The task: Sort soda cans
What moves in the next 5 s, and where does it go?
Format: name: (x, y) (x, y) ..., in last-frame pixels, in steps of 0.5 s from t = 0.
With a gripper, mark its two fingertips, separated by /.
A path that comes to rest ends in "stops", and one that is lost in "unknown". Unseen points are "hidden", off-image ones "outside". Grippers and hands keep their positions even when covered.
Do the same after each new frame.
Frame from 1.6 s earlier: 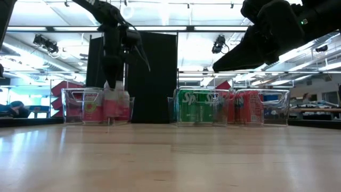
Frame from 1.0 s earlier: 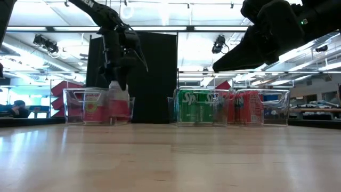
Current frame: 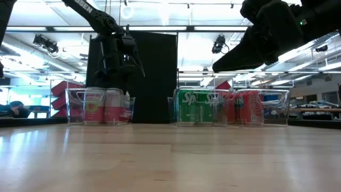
robot's left gripper: (111, 97)/(124, 96) (112, 95)/(122, 94) (111, 81)/(120, 80) (114, 67)/(115, 65) (107, 53)/(107, 52) (75, 20)/(74, 19) outside outside outside outside outside
robot's right gripper: (213, 69)/(213, 70) (213, 69)/(213, 70) (213, 69)/(213, 71) (213, 69)/(213, 70) (211, 68)/(211, 70) (210, 68)/(210, 70) (209, 67)/(210, 69) (206, 59)/(206, 62) (201, 54)/(201, 58) stops

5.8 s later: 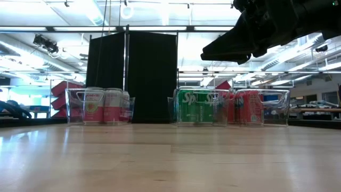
red soda can: hidden hidden hidden (16, 87) (55, 91) (94, 94) (118, 96) (118, 96) (124, 92) (157, 70) (190, 49)
robot's left gripper: outside outside outside (1, 56)/(5, 35) (94, 66)/(103, 50) (123, 66)/(131, 53) (107, 47)/(107, 46) (100, 24)/(100, 23) (93, 35)/(93, 35) stops
robot's right gripper: (202, 54)/(202, 58) (203, 53)/(202, 58) (203, 53)/(202, 58) (203, 53)/(202, 57) (201, 49)/(200, 54) (201, 47)/(200, 52) (181, 36)/(181, 43) (125, 15)/(134, 28) (102, 53)/(122, 62) (106, 70)/(121, 76) (175, 35)/(188, 38)

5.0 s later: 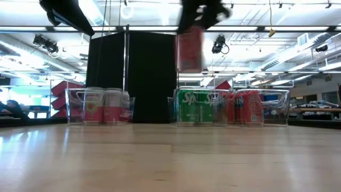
red soda can: (190, 49) (207, 71) (225, 93) (235, 106) (235, 107) (235, 107) (235, 107) (233, 107) (230, 107) (226, 107) (217, 107)
clear bin of green cans: (200, 107) (200, 107) (200, 107) (200, 107) (200, 107) (200, 107) (200, 107) (198, 107) (193, 107) (189, 107) (177, 107)
clear bin of red cans: (256, 108) (255, 108) (255, 108) (254, 108) (254, 108) (254, 108) (254, 108) (252, 108) (247, 108) (243, 108) (232, 108)
robot's left gripper: (93, 34)/(93, 34) (93, 34)/(93, 33) (96, 31)/(96, 31) (96, 29)/(96, 29) (97, 29)/(97, 29) (95, 29)/(95, 29) (90, 30)/(90, 30) (89, 31)/(89, 31) (93, 35)/(93, 34) (98, 48)/(98, 48) (97, 54)/(97, 54)
robot's right gripper: (175, 35)/(188, 38) (226, 54)/(242, 52) (223, 86)/(238, 85) (224, 98)/(238, 96) (218, 97)/(238, 95) (214, 78)/(228, 78) (284, 75)/(285, 75) (292, 99)/(292, 99) (269, 103)/(269, 103) (266, 103)/(266, 103) (252, 112)/(252, 112)

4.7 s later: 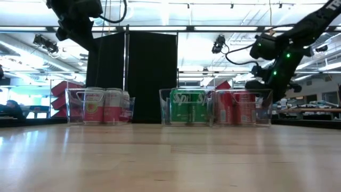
red soda can: (224, 107) (210, 107) (195, 107) (189, 107) stops
clear bin of green cans: (187, 107) (170, 107) (155, 107) (148, 107) stops
clear bin of red cans: (241, 108) (225, 108) (211, 108) (205, 108) stops
robot's left gripper: (96, 53)/(96, 53) (97, 54)/(97, 54) (97, 54)/(97, 54) (98, 53)/(98, 53) (115, 35)/(115, 35) (124, 38)/(124, 38) (122, 36)/(122, 36) (103, 33)/(103, 32) (87, 52)/(87, 51) stops
robot's right gripper: (263, 108)/(263, 108) (243, 112)/(243, 112) (227, 112)/(227, 112) (221, 103)/(221, 103) (220, 78)/(220, 78) (240, 80)/(240, 80) (254, 82)/(254, 82) (258, 77)/(258, 77) (260, 73)/(260, 73) (260, 66)/(260, 66) (260, 66)/(260, 66)

